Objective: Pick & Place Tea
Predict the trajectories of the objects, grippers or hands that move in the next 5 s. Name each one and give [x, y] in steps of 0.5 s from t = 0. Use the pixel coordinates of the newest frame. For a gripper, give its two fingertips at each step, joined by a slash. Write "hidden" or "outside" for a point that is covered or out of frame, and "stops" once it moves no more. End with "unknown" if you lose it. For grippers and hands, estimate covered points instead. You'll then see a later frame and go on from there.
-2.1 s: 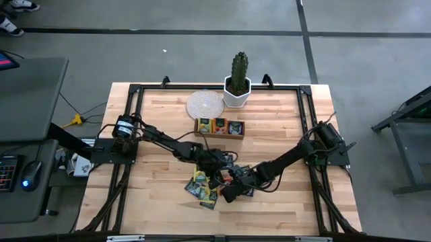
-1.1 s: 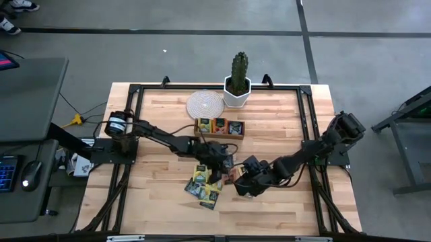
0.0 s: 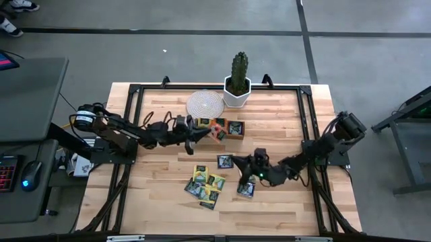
red tea packet: [218, 132] [215, 126] [214, 124] [216, 124] [228, 125] [228, 126] [222, 126] stops
robot's left gripper: [211, 130]/[211, 130] [207, 124]/[207, 124] [207, 124]/[207, 124] [207, 124]/[207, 124] [205, 118]/[206, 121] [208, 134]/[205, 139] [194, 136]/[190, 142] [185, 138]/[180, 144] stops
robot's right gripper: [230, 157]/[230, 157] [218, 140]/[219, 135] [210, 132]/[211, 126] [213, 128]/[213, 127] [230, 127]/[230, 127] [234, 126]/[234, 126] [226, 129]/[226, 129] [224, 125]/[224, 125] [223, 126]/[223, 126] [223, 128]/[223, 124] [224, 126]/[225, 121]

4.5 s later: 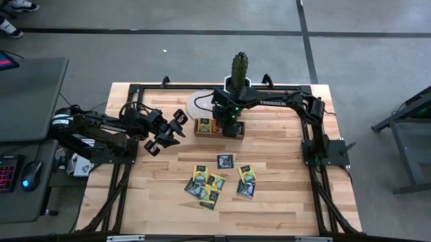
dark blue tea packet: [246, 189] [246, 189] [246, 189] [246, 189] [246, 189] [246, 189] [246, 189] [245, 188] [242, 189] [238, 187] [234, 186]
robot's left gripper: [184, 136]/[179, 142] [184, 137]/[179, 143] [194, 141]/[190, 146] [201, 157]/[197, 162] [204, 161]/[202, 166] [220, 168]/[218, 173] [228, 179]/[229, 181] [234, 185]/[236, 188] [232, 185]/[234, 187] [227, 182]/[230, 184] [226, 183]/[229, 185]
robot's right gripper: [223, 128]/[223, 124] [224, 126]/[225, 121] [236, 141]/[237, 138] [244, 160]/[244, 160] [251, 182]/[251, 182] [251, 188]/[251, 188] [251, 190]/[251, 190] [250, 194]/[250, 194] [245, 195]/[245, 195] [240, 193]/[240, 193] [236, 189]/[236, 189]

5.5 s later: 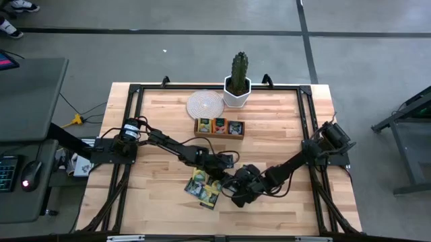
dark blue tea packet: [230, 184] [230, 184] [234, 182] [233, 183] [233, 179] [234, 174] stops
robot's left gripper: [227, 181]/[230, 184] [228, 182]/[228, 182] [228, 180]/[228, 180] [228, 179]/[228, 179] [226, 175]/[226, 175] [224, 169]/[224, 169] [223, 169]/[223, 169] [223, 170]/[223, 170] [224, 170]/[224, 170] [226, 171]/[226, 171] [227, 172]/[227, 172]
robot's right gripper: [232, 185]/[232, 185] [231, 185]/[231, 185] [241, 189]/[241, 189] [240, 184]/[240, 184] [238, 178]/[239, 176] [234, 176]/[236, 168] [230, 172]/[232, 164] [228, 174]/[230, 165] [232, 174]/[233, 165] [232, 176]/[232, 166] [233, 175]/[233, 171]

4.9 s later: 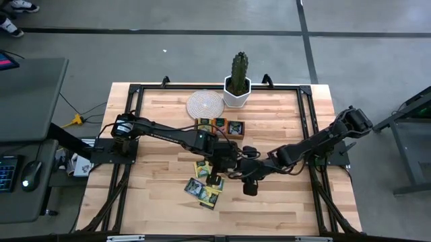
dark blue tea packet: [234, 171] [235, 171] [236, 171] [237, 170] [241, 169] [248, 159] [241, 134] [236, 125] stops
robot's left gripper: [227, 172]/[227, 172] [229, 173]/[229, 173] [228, 173]/[228, 173] [230, 172]/[230, 173] [221, 151]/[219, 156] [204, 149]/[203, 153] [202, 147]/[201, 152] [202, 146]/[201, 151] [202, 146]/[201, 151] [202, 146]/[201, 151] [205, 150]/[204, 154]
robot's right gripper: [233, 176]/[233, 170] [233, 175]/[233, 172] [233, 173]/[233, 173] [236, 171]/[236, 171] [240, 164]/[240, 164] [245, 157]/[245, 157] [246, 130]/[246, 130] [240, 121]/[240, 121] [239, 125]/[239, 125] stops

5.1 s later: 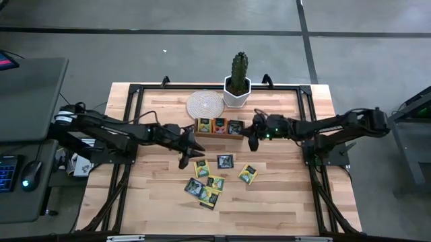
dark blue tea packet: [225, 161] [225, 161] [225, 161] [225, 161] [225, 161] [226, 161] [229, 162] [230, 163] [230, 164] [230, 164] [233, 157]
robot's left gripper: [205, 151]/[205, 156] [211, 157]/[211, 157] [219, 162]/[219, 162] [217, 162]/[217, 162] [218, 161]/[218, 161] [219, 161]/[219, 161] [218, 166]/[218, 166] [219, 166]/[219, 166] [219, 167]/[219, 167] [220, 165]/[220, 167] [214, 160]/[213, 162]
robot's right gripper: [238, 131]/[238, 131] [241, 153]/[241, 153] [243, 157]/[244, 156] [242, 154]/[244, 154] [238, 159]/[240, 158] [235, 162]/[239, 162] [233, 159]/[239, 159] [229, 162]/[234, 163] [234, 165]/[235, 165] stops

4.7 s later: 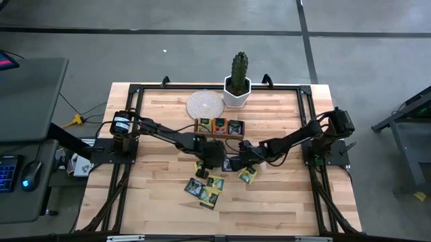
dark blue tea packet: [230, 165] [234, 152] [238, 138] [237, 124] [235, 126] stops
robot's left gripper: [218, 166]/[217, 167] [213, 153]/[212, 155] [207, 144]/[206, 146] [207, 147]/[207, 149] [207, 147]/[206, 149] [208, 145]/[207, 147] [208, 144]/[207, 146] [208, 146]/[208, 148] [221, 162]/[221, 162] [237, 175]/[237, 175] [245, 176]/[245, 176]
robot's right gripper: [234, 165]/[234, 165] [233, 162]/[233, 162] [243, 135]/[243, 135] [243, 120]/[243, 120] [241, 123]/[241, 123] [240, 123]/[240, 123] [239, 122]/[239, 121] [242, 121]/[243, 117] [253, 130]/[254, 128] [260, 151]/[260, 151] [264, 161]/[264, 160]

